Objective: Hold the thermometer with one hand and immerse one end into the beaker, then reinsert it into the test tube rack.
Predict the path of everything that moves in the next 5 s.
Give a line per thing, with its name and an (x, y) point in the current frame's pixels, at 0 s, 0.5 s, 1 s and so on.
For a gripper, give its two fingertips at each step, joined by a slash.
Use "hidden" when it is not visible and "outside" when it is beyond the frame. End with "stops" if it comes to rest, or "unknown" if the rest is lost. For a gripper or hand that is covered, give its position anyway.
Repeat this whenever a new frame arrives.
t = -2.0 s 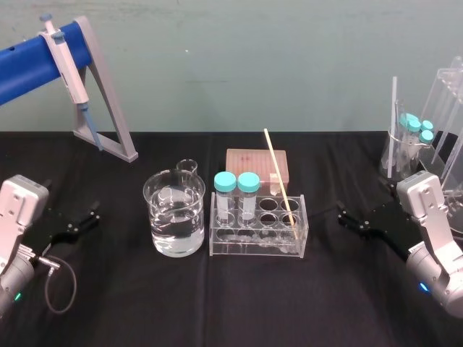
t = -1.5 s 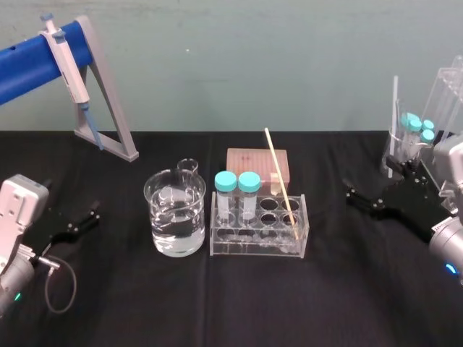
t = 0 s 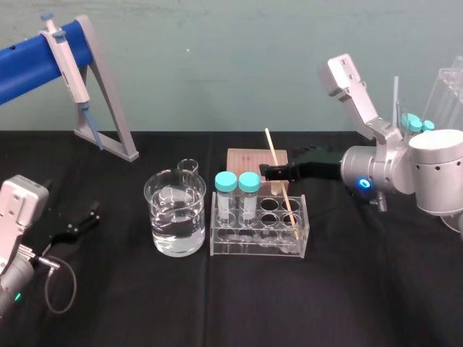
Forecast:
thin wooden stick thermometer: (281, 185) (281, 185) (281, 185) (281, 185) (281, 185) (285, 178) (293, 156) (287, 123) (240, 99) (187, 111) (175, 141)
robot's right gripper: (260, 167)/(291, 152) (260, 169)/(291, 155) (258, 167)/(287, 153) (259, 165)/(275, 158) (263, 165)/(266, 164) (270, 161)/(272, 159) (279, 140)/(282, 139) (290, 98)/(292, 97) (224, 79)/(226, 77) (162, 84)/(164, 83) (160, 119)/(163, 118)

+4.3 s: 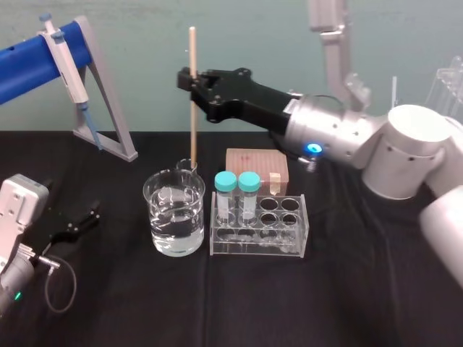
thin wooden stick thermometer: (193, 99) (178, 129) (177, 159) (175, 171) stops
robot's right gripper: (178, 76)/(181, 74) (158, 105)/(161, 104) (162, 139)/(165, 137) (160, 149)/(162, 148) stops

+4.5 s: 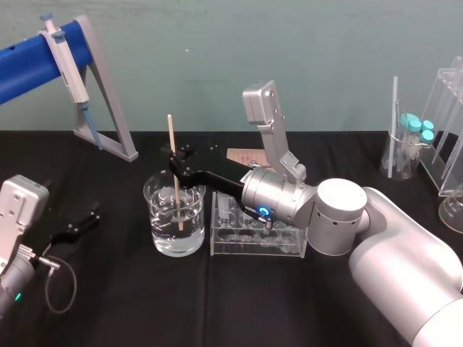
thin wooden stick thermometer: (175, 172) (175, 172) (175, 172) (175, 172) (175, 172) (175, 172) (175, 172) (175, 172) (172, 148) (233, 94) (295, 73)
robot's right gripper: (160, 150)/(163, 148) (160, 150)/(163, 148) (160, 150)/(163, 148) (160, 150)/(163, 148) (160, 150)/(163, 148) (160, 150)/(163, 148) (160, 150)/(163, 148) (160, 150)/(163, 148) (158, 125)/(160, 123) (207, 52)/(209, 51) (287, 53)/(289, 52)

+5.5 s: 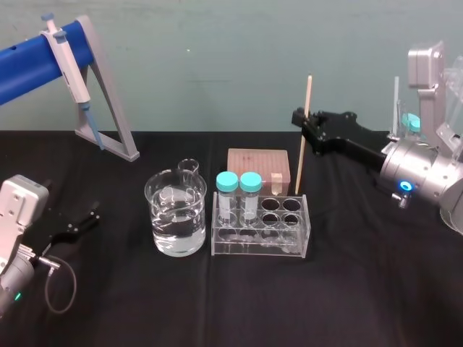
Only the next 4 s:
thin wooden stick thermometer: (303, 135) (297, 149) (293, 161) (291, 170) (290, 178) (285, 182) stops
robot's right gripper: (292, 114)/(294, 113) (286, 128)/(288, 127) (284, 140)/(286, 139) (278, 149)/(280, 148) (279, 159)/(281, 158) (276, 160)/(285, 155) (270, 157)/(293, 145) (301, 133)/(336, 119) (320, 158)/(356, 152)

